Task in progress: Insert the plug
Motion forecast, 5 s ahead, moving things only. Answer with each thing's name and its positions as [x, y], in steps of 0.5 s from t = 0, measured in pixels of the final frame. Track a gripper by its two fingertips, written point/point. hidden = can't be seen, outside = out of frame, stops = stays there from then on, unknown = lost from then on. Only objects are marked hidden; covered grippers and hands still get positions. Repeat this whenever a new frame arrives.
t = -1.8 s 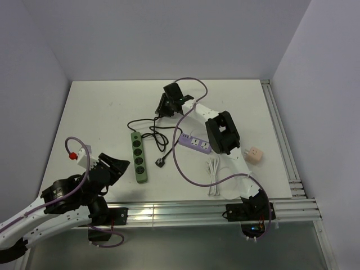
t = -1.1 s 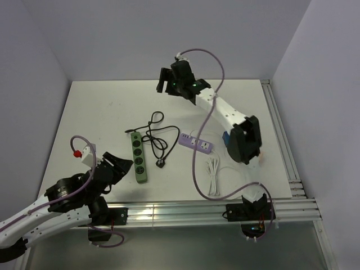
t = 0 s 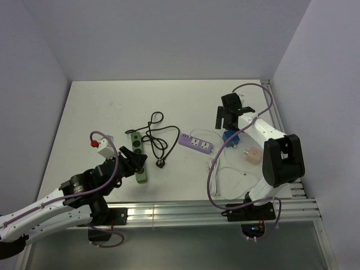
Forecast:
blue cube plug adapter: [231, 138] [231, 138] [231, 135] [224, 129] [203, 129] [195, 133] [187, 134] [183, 135] [179, 138] [167, 144] [149, 155]
robot's left gripper: [137, 159]/[145, 155] [137, 159]/[145, 156] [138, 160]/[147, 157] [141, 161]/[150, 159] [158, 146]/[170, 149] [168, 135]/[182, 143] [175, 134]/[190, 144] [176, 133]/[192, 141] [177, 134]/[188, 140] [159, 141]/[169, 146] [140, 152]/[149, 157]
robot's right gripper: [222, 128]/[240, 130] [222, 135]/[239, 136] [224, 137]/[237, 138] [225, 121]/[238, 125] [203, 124]/[211, 130] [197, 127]/[201, 136] [188, 128]/[193, 138] [183, 130]/[189, 140] [183, 131]/[189, 140] [174, 132]/[184, 140] [171, 143]/[184, 138]

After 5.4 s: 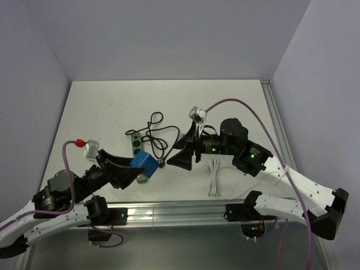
blue cube plug adapter: [145, 164] [146, 172] [147, 177] [147, 178] [145, 176] [141, 166] [138, 151] [145, 147] [158, 169] [159, 174] [155, 172]
robot's left gripper: [138, 160]/[144, 167] [139, 168]/[142, 178] [143, 170]/[145, 180] [142, 171]/[144, 180] [142, 171]/[143, 181] [127, 158]/[135, 161] [107, 158]/[117, 152] [121, 162]/[134, 157] [131, 158]/[141, 165] [150, 164]/[159, 174] [150, 166]/[156, 174]
robot's right gripper: [167, 161]/[172, 147] [158, 177]/[155, 162] [155, 181]/[150, 170] [153, 181]/[147, 172] [149, 185]/[142, 176] [138, 173]/[137, 161] [135, 154]/[141, 142] [145, 148]/[152, 139] [161, 179]/[160, 169] [159, 181]/[156, 171] [157, 180]/[155, 170]

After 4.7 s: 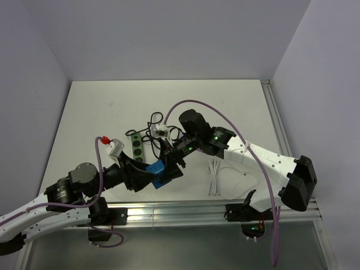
blue cube plug adapter: [159, 174] [152, 172] [147, 169] [144, 163] [138, 145] [133, 134] [138, 140] stops
robot's left gripper: [151, 166]/[158, 174] [147, 165]/[152, 172] [140, 163]/[143, 169] [135, 159]/[140, 165] [105, 153]/[117, 147] [101, 158]/[114, 145] [99, 158]/[109, 146] [101, 157]/[112, 146] stops
robot's right gripper: [159, 181]/[156, 171] [155, 178]/[153, 168] [148, 171]/[146, 163] [145, 168]/[143, 158] [138, 151]/[140, 139] [133, 139]/[134, 127] [141, 144]/[140, 132] [138, 144]/[137, 133] [136, 145]/[134, 134] stops

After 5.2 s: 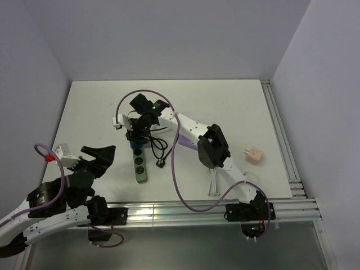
blue cube plug adapter: [136, 141] [132, 142] [132, 141] [133, 140] [134, 140] [134, 139] [134, 139] [136, 140] [141, 141] [147, 144] [153, 147]
green power strip with black cord: [139, 157] [138, 157] [138, 157] [139, 157] [139, 157] [139, 157] [139, 157] [138, 158] [140, 159] [145, 161] [150, 164]
robot's left gripper: [103, 157]/[113, 146] [102, 158]/[112, 147] [103, 158]/[113, 147] [105, 158]/[115, 147] [106, 158]/[116, 148] [106, 158]/[117, 148] [108, 159]/[119, 149] [108, 160]/[120, 150] stops
robot's right gripper: [136, 147]/[134, 136] [133, 148]/[131, 137] [134, 150]/[132, 138] [135, 149]/[134, 137] [136, 149]/[135, 138] [137, 149]/[135, 138] [136, 149]/[136, 138] [135, 148]/[135, 136] [141, 151]/[143, 137] [145, 152]/[150, 137] [152, 156]/[159, 141]

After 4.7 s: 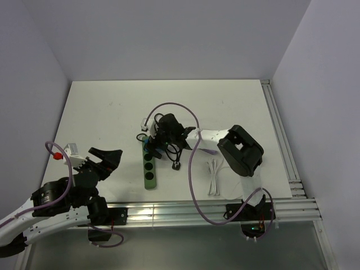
robot's left gripper: [109, 160]/[120, 150] [113, 162]/[125, 153] [118, 166]/[131, 157] [117, 165]/[130, 156] [117, 165]/[129, 156] [116, 165]/[128, 156] [115, 165]/[126, 156] stops
robot's right gripper: [150, 154]/[156, 139] [154, 157]/[162, 142] [152, 149]/[161, 135] [154, 145]/[169, 135] [155, 137]/[169, 137] [155, 136]/[171, 141] [155, 140]/[170, 144] [152, 139]/[166, 144] [152, 142]/[164, 145] [149, 141]/[161, 142] [148, 142]/[161, 143]

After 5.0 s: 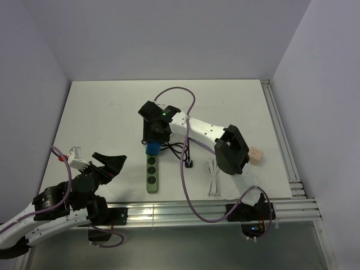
robot's right gripper: [147, 142]/[160, 143] [145, 143]/[158, 142] [146, 145]/[159, 145] [146, 147]/[158, 145] [145, 145]/[158, 144] [146, 145]/[159, 146] [146, 147]/[159, 150] [145, 151]/[159, 152] [145, 150]/[159, 151] [144, 150]/[158, 150] [147, 151]/[162, 151]

